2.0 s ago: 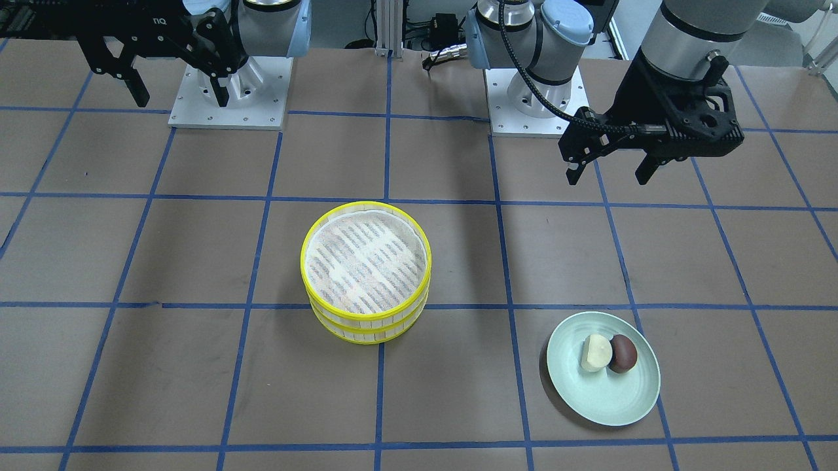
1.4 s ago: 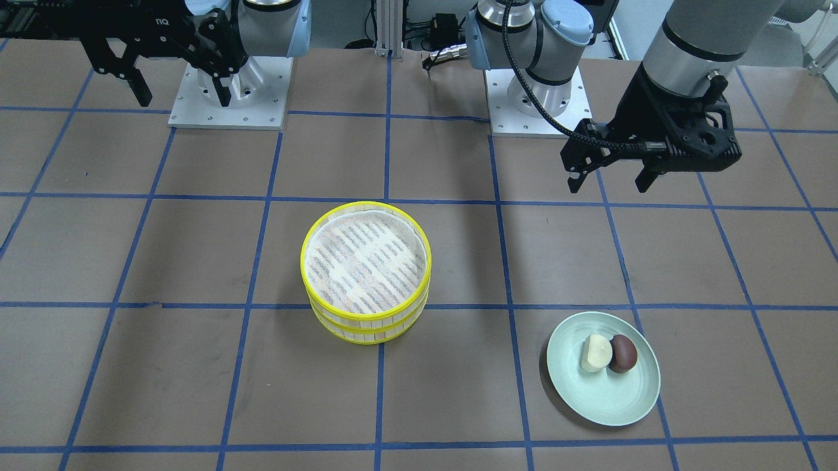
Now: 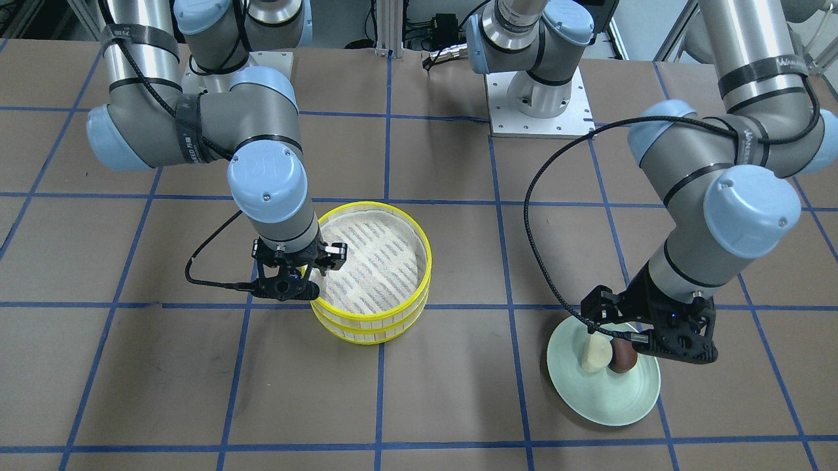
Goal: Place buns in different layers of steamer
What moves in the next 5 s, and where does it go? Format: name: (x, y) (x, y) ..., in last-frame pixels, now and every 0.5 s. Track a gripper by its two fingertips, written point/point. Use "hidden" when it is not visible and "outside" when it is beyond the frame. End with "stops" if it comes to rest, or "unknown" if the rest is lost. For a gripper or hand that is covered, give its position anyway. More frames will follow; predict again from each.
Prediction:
yellow-rimmed steamer layer with cloth liner: (365, 266) (344, 239) (276, 205) (140, 163) (127, 156) (120, 153) (120, 153) (172, 176) (260, 215) (348, 254) (365, 263)
white bun: (596, 352) (596, 352) (595, 353) (586, 354) (550, 350) (479, 324) (393, 285) hidden hidden hidden hidden
robot's left gripper: (649, 337)/(592, 328) (635, 373)/(582, 357) (615, 373)/(572, 353) (597, 364)/(586, 358) (576, 360)/(569, 358) (476, 329)/(470, 329) (389, 291)/(384, 290) (390, 276)/(359, 271) (451, 303)/(398, 295) (562, 342)/(506, 329) (643, 357)/(589, 340)
robot's right gripper: (328, 269)/(294, 268) (306, 260)/(301, 260) (205, 201)/(198, 201) (56, 163)/(49, 164) (43, 155)/(36, 156) (44, 154)/(37, 154) (45, 153)/(38, 153) (50, 172)/(43, 172) (167, 228)/(161, 228) (291, 247)/(286, 247) (310, 262)/(305, 261)

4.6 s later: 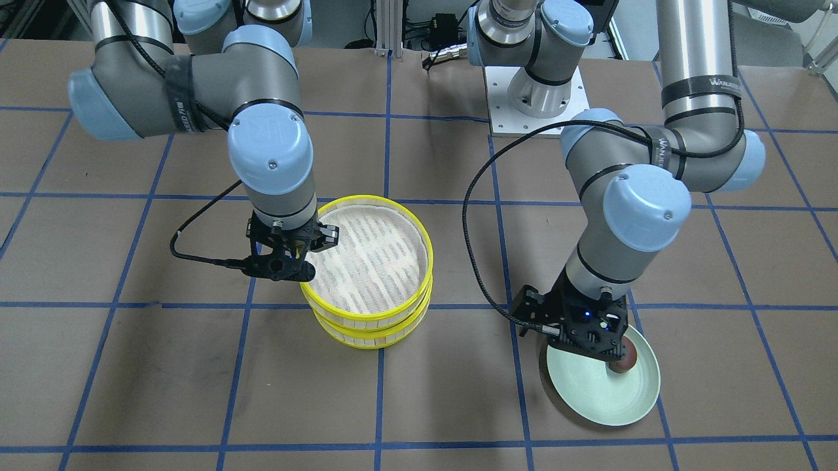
brown bun: (622, 353) (622, 353) (622, 353) (624, 356) (627, 359) (579, 348) (511, 325) (429, 290) (392, 286) (370, 292) (354, 297)
robot's left gripper: (580, 346)/(524, 333) (651, 359)/(598, 341) (652, 375)/(602, 354) (644, 376)/(602, 356) (630, 368)/(622, 365) (599, 359)/(593, 358) (519, 335)/(515, 335) (429, 296)/(424, 296) (387, 273)/(377, 273) (416, 270)/(368, 270) (501, 296)/(445, 286)
robot's right gripper: (302, 251)/(297, 251) (306, 263)/(301, 263) (303, 261)/(297, 261) (322, 196)/(271, 195) (292, 93)/(222, 91) (234, 98)/(163, 92) (233, 111)/(161, 107) (232, 120)/(160, 117) stops

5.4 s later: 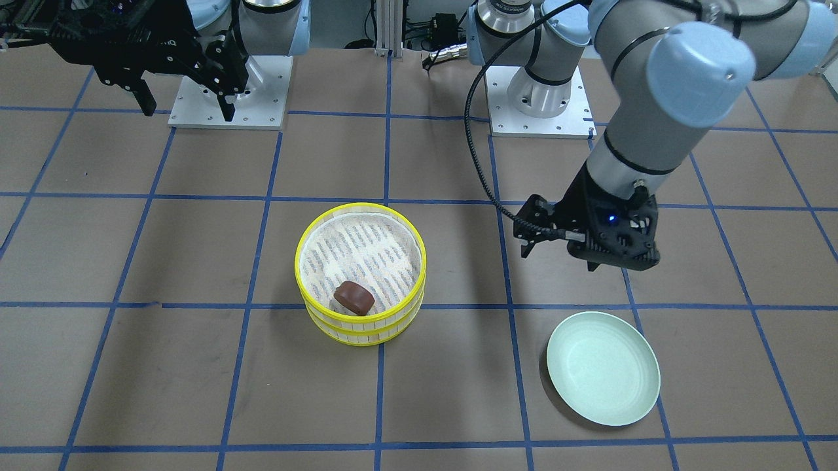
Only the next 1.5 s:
robot's left gripper: (584, 266)/(524, 254) (618, 206)/(555, 194) (623, 184)/(560, 174) (629, 180)/(565, 170)

